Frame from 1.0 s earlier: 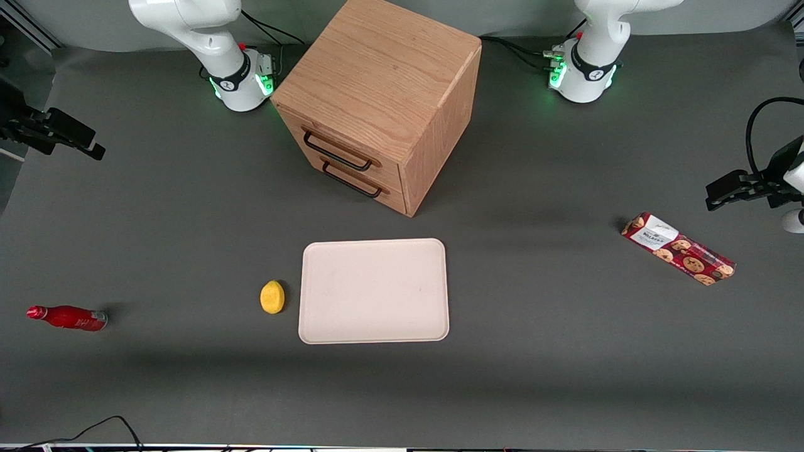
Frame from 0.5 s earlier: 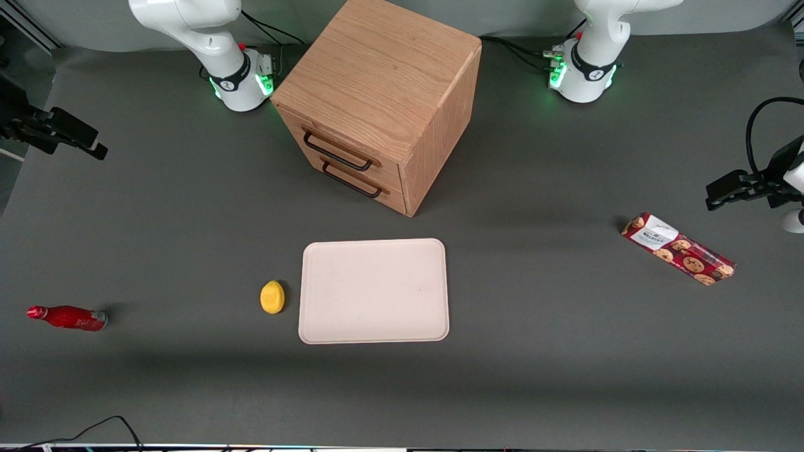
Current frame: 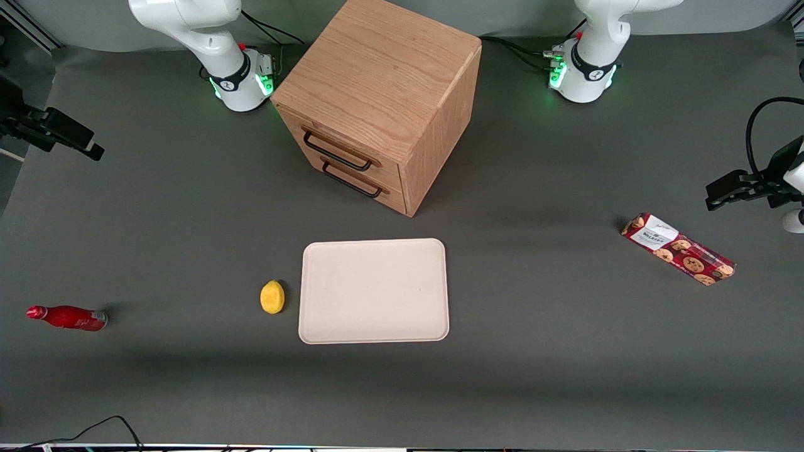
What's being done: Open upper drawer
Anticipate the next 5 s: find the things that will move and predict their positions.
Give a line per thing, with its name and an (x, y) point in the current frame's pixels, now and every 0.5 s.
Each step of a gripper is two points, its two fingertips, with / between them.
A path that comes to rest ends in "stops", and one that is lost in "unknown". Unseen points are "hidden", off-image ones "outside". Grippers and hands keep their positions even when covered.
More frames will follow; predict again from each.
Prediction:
gripper: (54, 148)/(100, 156) (60, 145)/(109, 144) (65, 143)/(116, 141) (86, 138)/(138, 132) (187, 122)/(234, 102) (232, 123)/(273, 96) (275, 146)/(303, 110) (290, 153)/(314, 114) (287, 159)/(312, 121) (300, 170)/(324, 135) (312, 178)/(335, 145)

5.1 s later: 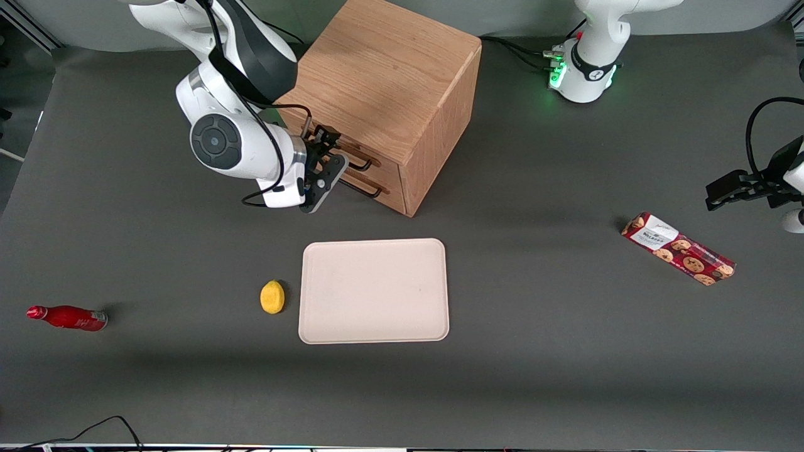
wooden upper drawer with black handle: (372, 102) (372, 102) (372, 102) (371, 103) (368, 108) (362, 118) (348, 137) (333, 160) (320, 180) (313, 191) (313, 191)
gripper: (314, 180)/(336, 147) (318, 180)/(339, 148) (319, 184)/(340, 152) (318, 188)/(338, 156) (316, 196)/(337, 164) (306, 209)/(327, 177) (292, 225)/(313, 193) (274, 252)/(296, 220) (254, 279)/(277, 245) (244, 281)/(267, 246) (187, 255)/(221, 216)

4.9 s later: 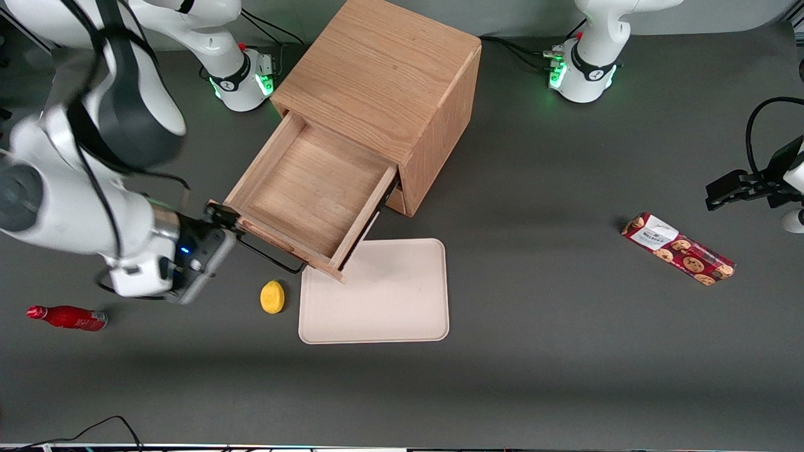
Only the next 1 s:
gripper: (212, 272)/(240, 233) (136, 173)/(186, 143) (103, 129)/(153, 119)

